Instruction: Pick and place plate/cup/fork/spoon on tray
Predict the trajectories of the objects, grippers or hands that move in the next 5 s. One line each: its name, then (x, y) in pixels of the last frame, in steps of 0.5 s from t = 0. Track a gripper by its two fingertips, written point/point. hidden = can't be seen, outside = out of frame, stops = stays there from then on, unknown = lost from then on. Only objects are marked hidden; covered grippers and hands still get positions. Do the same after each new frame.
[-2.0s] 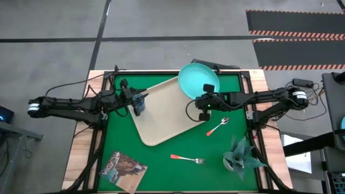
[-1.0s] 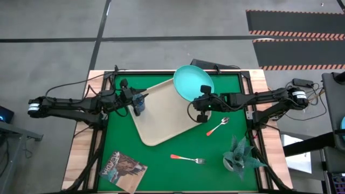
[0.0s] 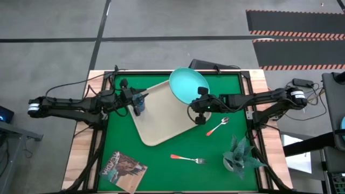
turquoise plate: (189, 86) (184, 90) (181, 94) (179, 97) (179, 98) (178, 98) (177, 99) stops
right gripper: (192, 101)/(192, 103) (188, 104)/(189, 106) (185, 108)/(186, 110) (184, 112)/(185, 114) (183, 113)/(184, 115) (182, 113)/(183, 115) stops

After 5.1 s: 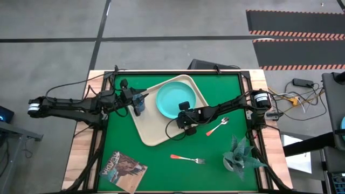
left gripper: (147, 89)/(149, 93) (147, 89)/(149, 93) (147, 89)/(149, 93) (147, 89)/(149, 93) (147, 89)/(149, 93) (149, 89)/(150, 93) (150, 89)/(152, 93) (157, 93)/(158, 97) (168, 105)/(169, 109) (181, 115)/(181, 121) (189, 125)/(190, 130)
right gripper: (181, 115)/(182, 117) (181, 114)/(182, 118) (181, 114)/(182, 119) (180, 115)/(182, 120) (181, 116)/(183, 121) (184, 116)/(185, 120) (187, 116)/(188, 119) (192, 113)/(192, 116) (201, 107)/(201, 110) (204, 108)/(204, 111) (212, 106)/(211, 108)

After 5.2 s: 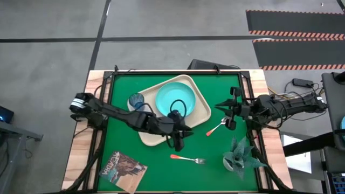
orange-handled fork: (188, 159) (188, 159) (188, 159) (188, 159) (188, 159) (189, 158) (190, 155) (192, 152) (197, 142) (201, 133) (201, 132)
left gripper: (192, 129)/(194, 133) (186, 140)/(187, 144) (181, 148)/(181, 153) (180, 151)/(180, 156) (179, 153)/(178, 158) (178, 154)/(178, 158) (180, 152)/(180, 155) (182, 150)/(181, 152) (186, 135)/(185, 137) (188, 127)/(188, 129) (190, 131)/(190, 133)

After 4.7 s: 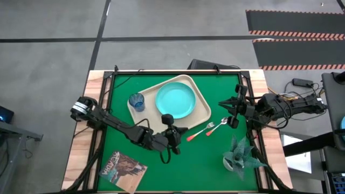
orange-handled fork: (201, 132) (201, 132) (201, 132) (201, 132) (201, 132) (201, 132) (201, 132) (202, 132) (204, 133) (196, 134) (187, 135)
orange-handled spoon: (218, 126) (218, 126) (218, 126) (218, 126) (218, 126) (218, 126) (218, 126) (221, 131) (227, 140) stops
left gripper: (188, 128)/(188, 129) (192, 133)/(192, 135) (203, 129)/(206, 133) (194, 134)/(196, 138) (192, 134)/(194, 139) (192, 135)/(194, 139) (192, 136)/(193, 139) (193, 136)/(194, 138) (195, 135)/(196, 137) (190, 134)/(191, 137) (185, 133)/(185, 137)
right gripper: (218, 102)/(218, 105) (218, 102)/(217, 105) (218, 102)/(217, 104) (218, 101)/(217, 103) (218, 101)/(217, 103) (218, 101)/(217, 103) (218, 101)/(217, 103) (218, 101)/(217, 103) (218, 100)/(217, 102) (211, 106)/(211, 108) (204, 112)/(204, 114)

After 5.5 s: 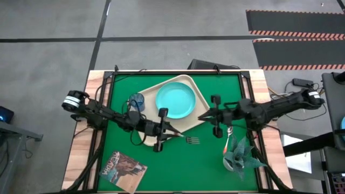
orange-handled fork: (179, 136) (179, 135) (180, 131) (182, 124) (183, 124) (183, 125) (183, 125) (181, 123) (180, 118) (178, 111) (172, 113)
left gripper: (181, 133)/(180, 136) (181, 131)/(180, 135) (181, 128)/(181, 131) (182, 122)/(182, 126) (183, 123)/(182, 126) (183, 123)/(182, 126) (183, 123)/(182, 126) (181, 120)/(181, 126) (171, 111)/(172, 118) (156, 99)/(157, 107) (135, 79)/(141, 84)
right gripper: (198, 117)/(198, 119) (191, 121)/(191, 123) (190, 125)/(192, 129) (185, 122)/(189, 130) (182, 123)/(184, 129) (183, 124)/(184, 128) (183, 126)/(184, 127) (181, 122)/(181, 124) (177, 114)/(177, 117) (168, 106)/(168, 109) (165, 106)/(167, 108)

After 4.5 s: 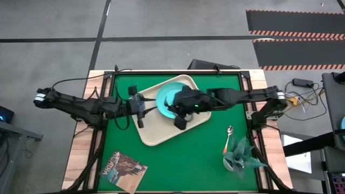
orange-handled fork: (178, 111) (172, 113) (165, 115) (160, 120) (160, 120) (159, 120) (157, 120) stops
left gripper: (156, 99)/(157, 107) (135, 79)/(141, 84) (120, 75)/(125, 78) (118, 73)/(124, 76) (118, 72)/(124, 75) (118, 72)/(124, 74) (118, 72)/(125, 74) (119, 72)/(125, 74) (122, 74)/(128, 76) (127, 76)/(133, 79) (145, 92)/(149, 97)
right gripper: (168, 106)/(168, 109) (165, 106)/(167, 108) (161, 107)/(160, 109) (158, 112)/(156, 113) (158, 113)/(156, 114) (157, 113)/(155, 114) (155, 113)/(153, 114) (155, 113)/(151, 115) (156, 110)/(152, 113) (162, 110)/(159, 115) (180, 108)/(178, 113)

